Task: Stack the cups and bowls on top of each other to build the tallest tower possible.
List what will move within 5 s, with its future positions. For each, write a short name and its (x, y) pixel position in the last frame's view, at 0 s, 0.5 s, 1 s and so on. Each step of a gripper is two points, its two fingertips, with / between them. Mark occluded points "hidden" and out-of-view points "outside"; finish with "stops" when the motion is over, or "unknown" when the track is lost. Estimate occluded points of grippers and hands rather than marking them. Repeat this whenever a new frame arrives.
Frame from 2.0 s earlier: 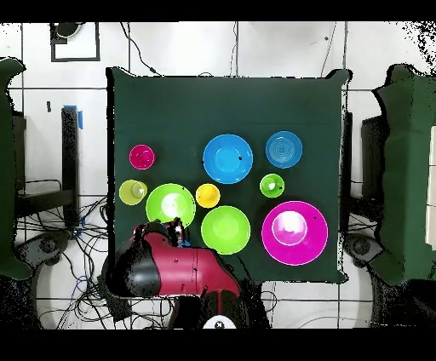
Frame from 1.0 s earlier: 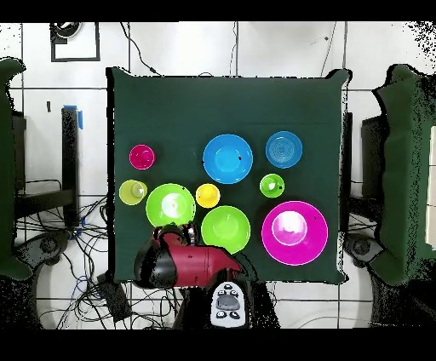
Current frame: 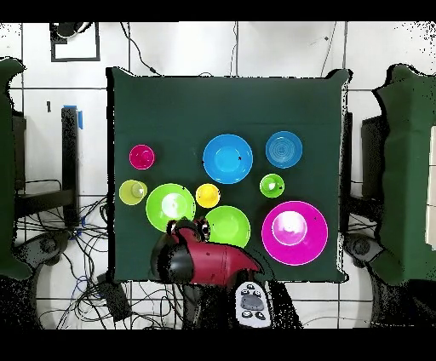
gripper: (187, 218)/(201, 218) (187, 218)/(200, 218) (186, 219)/(200, 218) (189, 215)/(202, 215) (195, 201)/(209, 202) (197, 194)/(211, 195) (200, 196)/(214, 197) (206, 185)/(220, 186) (217, 178)/(230, 179) (224, 176)/(238, 176) (228, 166)/(242, 167)

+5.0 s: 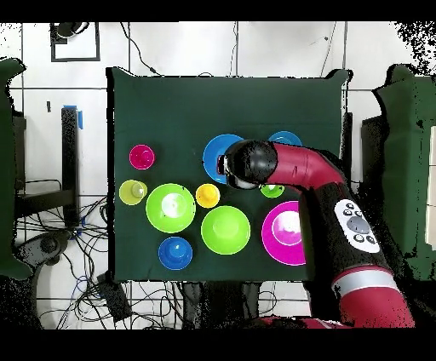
gripper: (228, 166)/(242, 167) (230, 155)/(243, 156) (231, 147)/(244, 148) (235, 137)/(249, 138) (237, 131)/(251, 132) (247, 127)/(261, 128) (255, 113)/(270, 114) (256, 109)/(271, 110) (257, 101)/(272, 101) (255, 104)/(270, 104) (243, 112)/(259, 111)

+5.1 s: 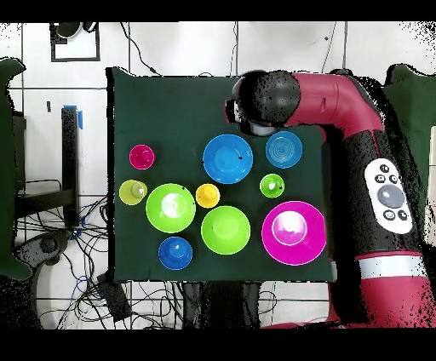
gripper: (241, 113)/(257, 112) (235, 112)/(250, 111) (232, 114)/(247, 112) (232, 113)/(247, 111) (234, 115)/(249, 114) (234, 116)/(249, 114) (236, 114)/(250, 113) (245, 108)/(260, 107) (253, 107)/(269, 106) (260, 113)/(276, 112) (267, 135)/(283, 134)

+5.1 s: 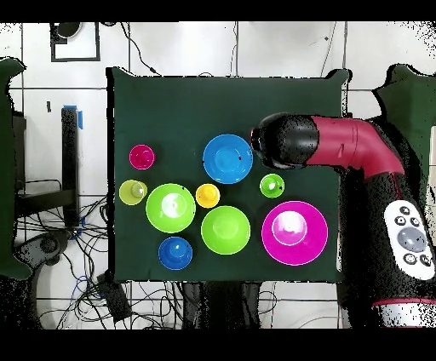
gripper: (267, 137)/(282, 137) (261, 155)/(275, 155) (256, 164)/(271, 165) (255, 167)/(269, 168) (243, 177)/(257, 179) (226, 193)/(239, 196) (208, 204)/(220, 207) (174, 222)/(187, 226) (150, 243)/(162, 247) (160, 252)/(172, 257) (178, 253)/(190, 258)

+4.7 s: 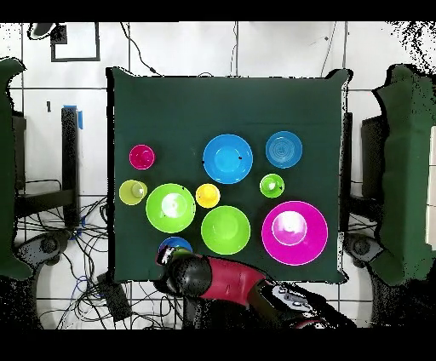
gripper: (165, 252)/(178, 257) (181, 255)/(193, 260) (190, 272)/(203, 276) (195, 267)/(207, 273) (198, 254)/(209, 261) (187, 254)/(198, 260) (171, 255)/(183, 261) (170, 264)/(181, 269) (171, 264)/(182, 269) (172, 267)/(183, 272) (175, 272)/(186, 277)

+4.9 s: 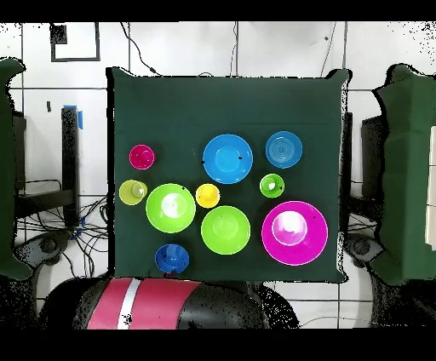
gripper: (175, 272)/(186, 277) (176, 271)/(187, 276) (182, 252)/(193, 258) (184, 243)/(196, 249) (184, 244)/(195, 250) (178, 251)/(189, 257) (177, 252)/(188, 258) (180, 256)/(190, 262) (181, 254)/(191, 261) (181, 248)/(191, 254) (182, 247)/(192, 253)

